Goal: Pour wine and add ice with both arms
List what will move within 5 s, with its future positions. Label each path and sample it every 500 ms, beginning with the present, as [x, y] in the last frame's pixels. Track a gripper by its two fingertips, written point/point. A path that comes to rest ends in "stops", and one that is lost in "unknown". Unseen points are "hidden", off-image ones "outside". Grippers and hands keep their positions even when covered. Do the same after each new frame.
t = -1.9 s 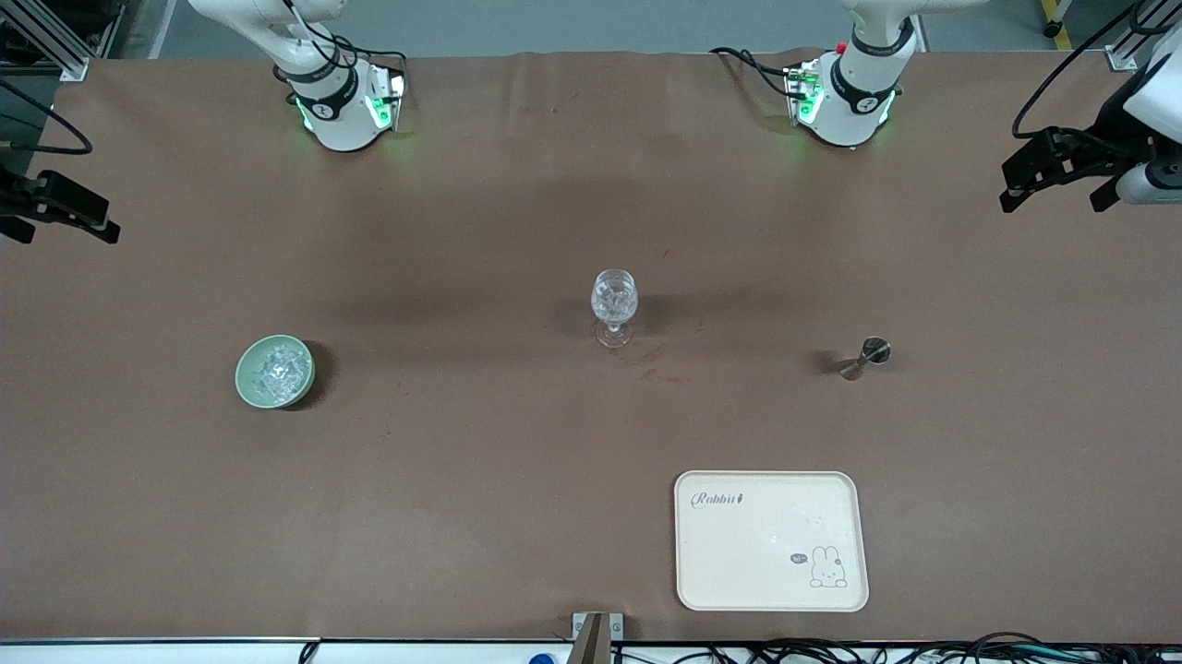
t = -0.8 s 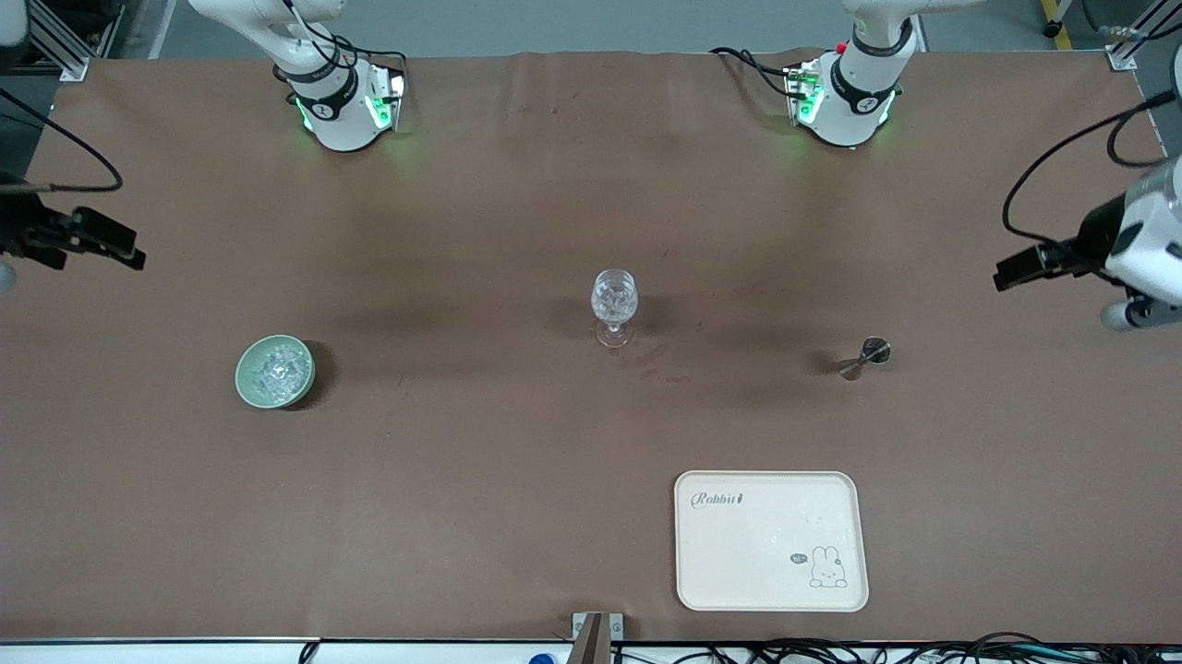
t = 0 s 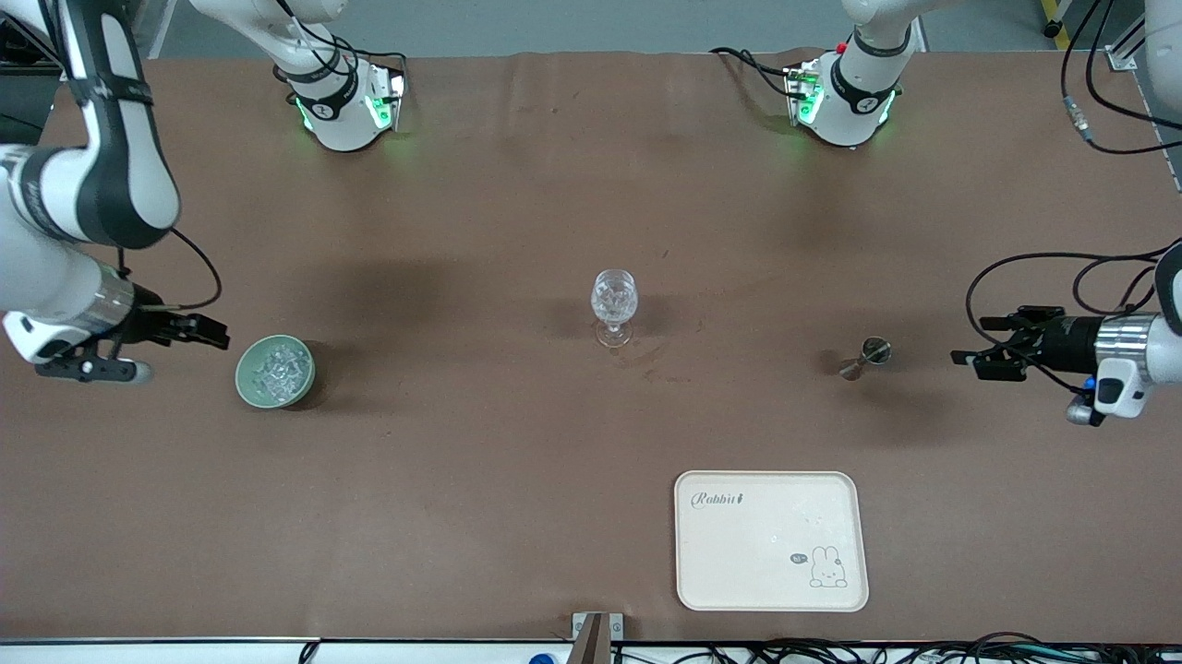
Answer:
steel jigger: [864, 358] [864, 358] [864, 358] [864, 358] [864, 358] [862, 358] [861, 358] [855, 356] [812, 352] [764, 344] [704, 338]
clear ice cube: [284, 373] [284, 373] [284, 373] [284, 373] [284, 373] [205, 351] [115, 307] [80, 244] [91, 255] stops
robot's left gripper: [953, 357]/[979, 325] [914, 374]/[926, 338] [887, 380]/[895, 343] [868, 385]/[872, 349] [861, 381]/[865, 348] [852, 376]/[856, 349] [849, 365]/[851, 353] [845, 363]/[847, 353] [800, 359]/[804, 348] [750, 352]/[755, 340] [695, 346]/[699, 334]
robot's right gripper: [169, 340]/[223, 343] [226, 360]/[270, 365] [249, 363]/[286, 371] [258, 364]/[290, 371] [268, 368]/[280, 370] [208, 355]/[221, 358] [103, 296]/[120, 298] [65, 233]/[85, 234] [75, 244]/[95, 243] stops

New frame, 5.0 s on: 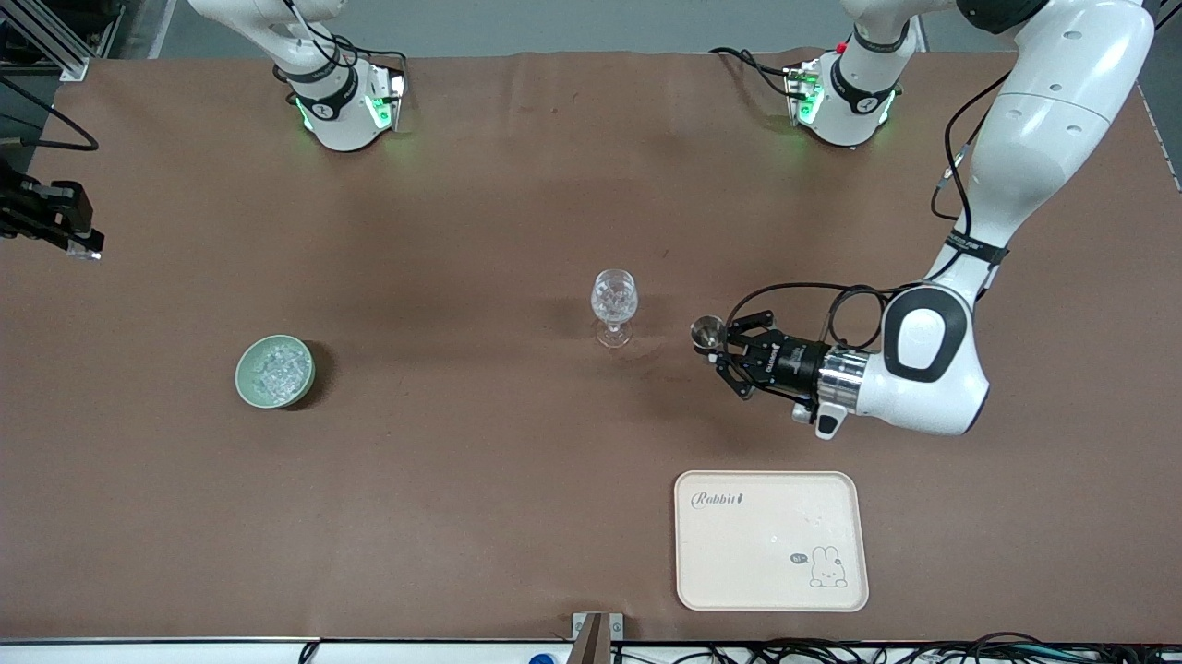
steel jigger: [706, 339] [646, 309] [645, 300] [643, 291] [640, 289] [637, 288] [633, 288] [631, 287] [627, 285] [634, 298] [682, 361]
clear ice cube: [96, 255] [96, 255] [96, 255] [96, 255] [97, 255] [97, 255] [98, 255] [98, 255] [98, 255] [108, 255] [204, 245]
robot's left gripper: [697, 346]/[701, 334] [645, 319]/[650, 307] [649, 308]/[654, 297] [650, 305]/[656, 294] [646, 304]/[651, 293] [644, 303]/[649, 292] [647, 304]/[652, 293] [648, 305]/[653, 294] [649, 306]/[654, 294] [639, 302]/[644, 290] [684, 371]/[686, 357]
robot's right gripper: [79, 245]/[99, 243] [80, 245]/[100, 243] [80, 245]/[100, 243] [79, 243]/[99, 242] [80, 243]/[100, 242] [80, 243]/[100, 242] [82, 244]/[101, 242] [82, 244]/[101, 242] [82, 243]/[101, 242] [82, 243]/[101, 242] [179, 239]/[198, 239]

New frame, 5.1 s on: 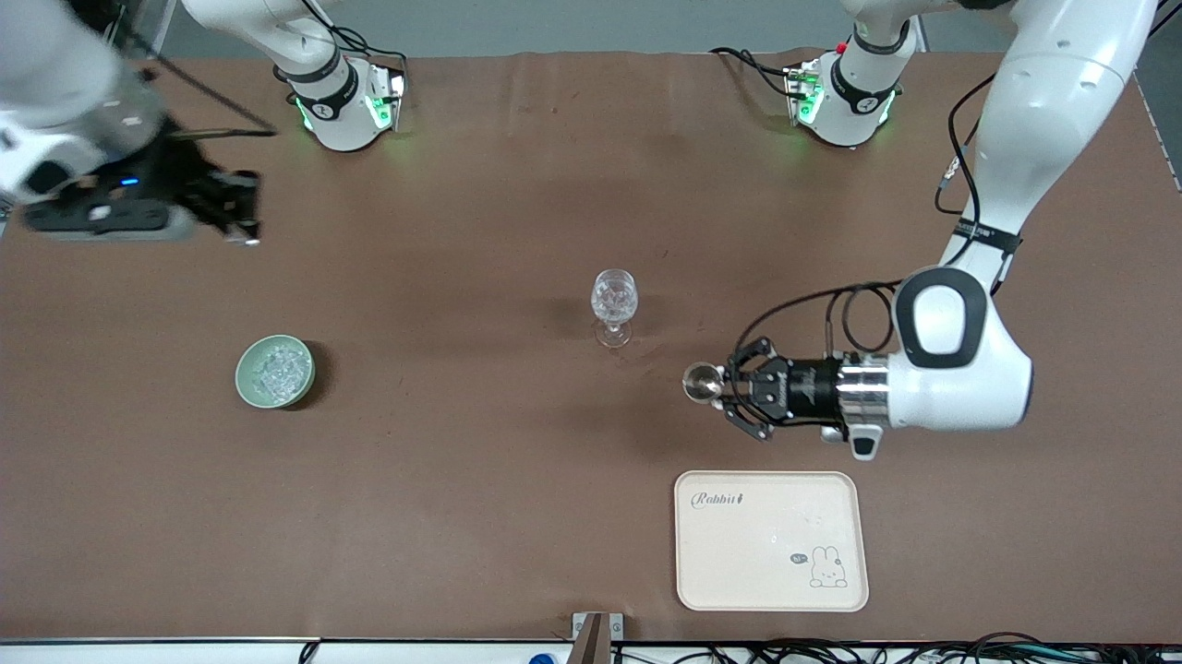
steel jigger: [702, 387] [764, 480] [796, 522] [800, 521] stops
clear ice cube: [251, 240] [462, 242] [592, 256] [607, 274] [611, 284] [611, 286] [614, 298] stops
robot's left gripper: [696, 393]/[697, 378] [752, 492]/[748, 478] [787, 534]/[781, 522] [792, 533]/[787, 522] [797, 534]/[791, 522] [796, 533]/[790, 521] [795, 534]/[788, 519] [805, 544]/[788, 511] [835, 536]/[819, 482] [872, 482]/[884, 431] [935, 419]/[974, 378]
robot's right gripper: [233, 232]/[252, 231] [458, 236]/[475, 235] [584, 248]/[599, 248] [606, 268]/[620, 269] [602, 274]/[629, 276] [590, 274]/[638, 277] [584, 279]/[635, 282] [466, 302]/[530, 311] [233, 292]/[305, 305] [52, 253]/[132, 267] outside/[88, 217]

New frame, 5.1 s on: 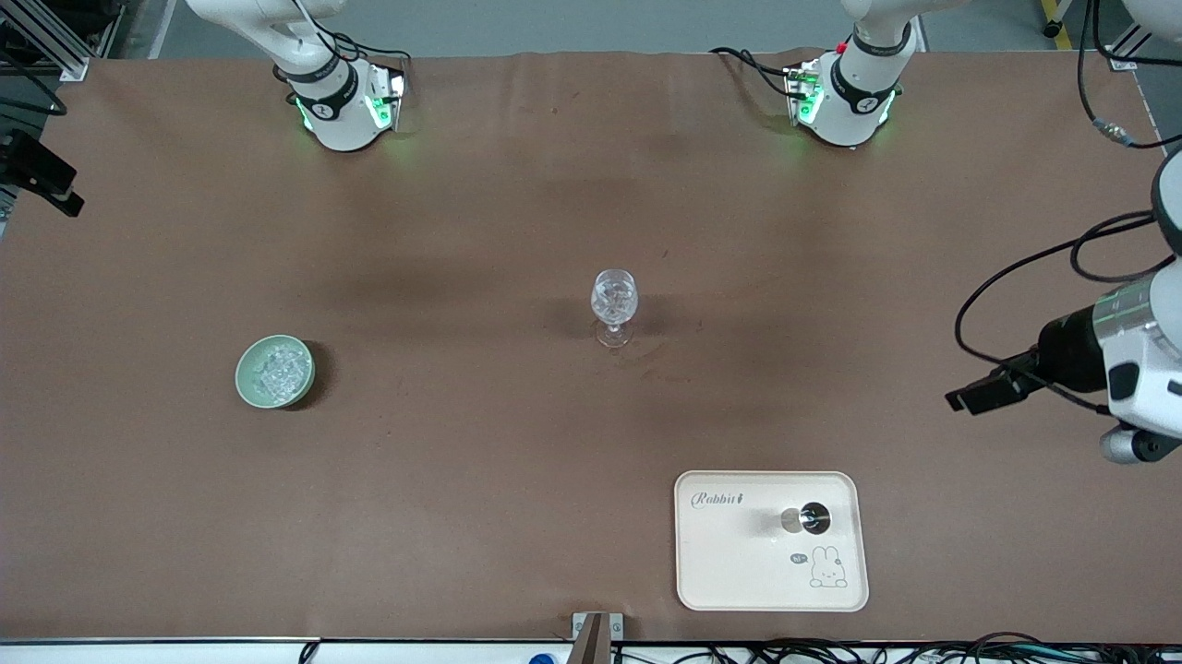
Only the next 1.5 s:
robot's left gripper: [951, 403]/[1000, 371] [991, 325]/[1067, 318] [974, 232]/[1054, 227] [971, 202]/[1048, 198]
robot's right gripper: outside/[76, 209] outside/[51, 196] outside/[82, 223] [15, 224]/[98, 224]

